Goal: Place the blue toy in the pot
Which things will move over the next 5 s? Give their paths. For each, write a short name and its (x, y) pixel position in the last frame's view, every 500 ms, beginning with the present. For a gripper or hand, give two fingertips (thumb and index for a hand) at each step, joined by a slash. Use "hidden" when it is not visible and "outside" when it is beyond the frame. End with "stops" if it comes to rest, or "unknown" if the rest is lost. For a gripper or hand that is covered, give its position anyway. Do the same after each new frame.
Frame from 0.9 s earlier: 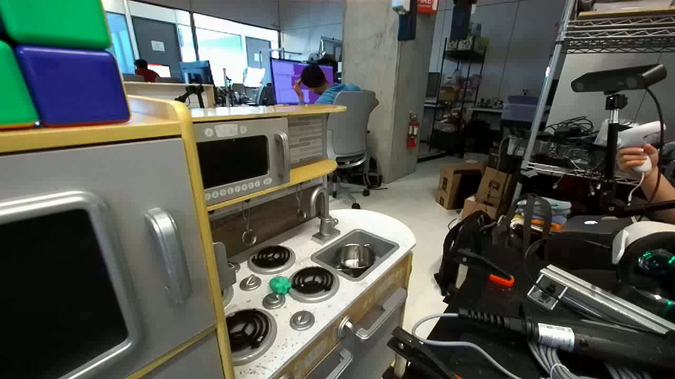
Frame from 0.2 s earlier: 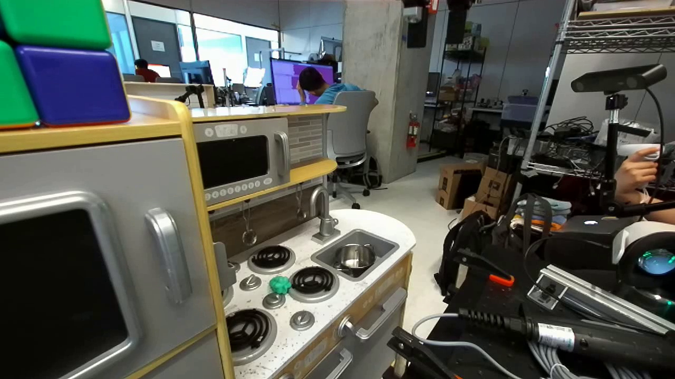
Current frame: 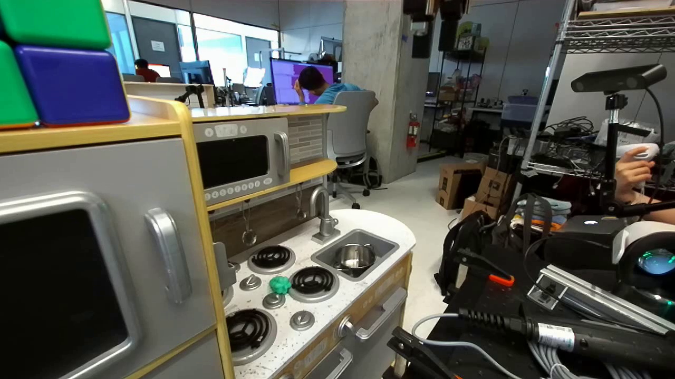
human hand: (640, 151)/(647, 149) (632, 166)/(628, 168) (625, 175)/(613, 177) (621, 175)/(604, 174) (616, 174)/(594, 170) (661, 115)/(645, 112) (632, 173)/(619, 174) (615, 215)/(599, 221) outside outside outside
gripper: (445, 50)/(422, 58) (426, 53)/(410, 58) (388, 88)/(359, 92) (367, 140)/(334, 147) (358, 165)/(325, 175) (358, 166)/(326, 176) (348, 190)/(317, 201) (311, 227)/(279, 240) (290, 252)/(259, 269) (296, 264)/(267, 283) (295, 267)/(267, 286)

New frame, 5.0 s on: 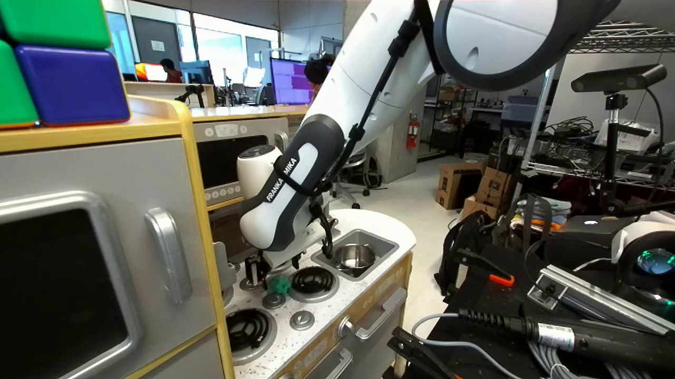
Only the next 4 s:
blue-green toy: (280, 284) (287, 277) (295, 269) (325, 254) (355, 232) (356, 240) (354, 239) (360, 248) (359, 260)
human hand: outside outside outside (664, 172)/(652, 177) (651, 213)/(639, 218) (631, 221)/(617, 223) outside outside outside
gripper: (295, 267)/(267, 286) (291, 276)/(274, 288) (292, 272)/(279, 281) (330, 252)/(317, 259) (362, 232)/(349, 235) (364, 242)/(351, 244) (362, 242)/(348, 243) (370, 251)/(356, 252) (369, 250)/(356, 251)

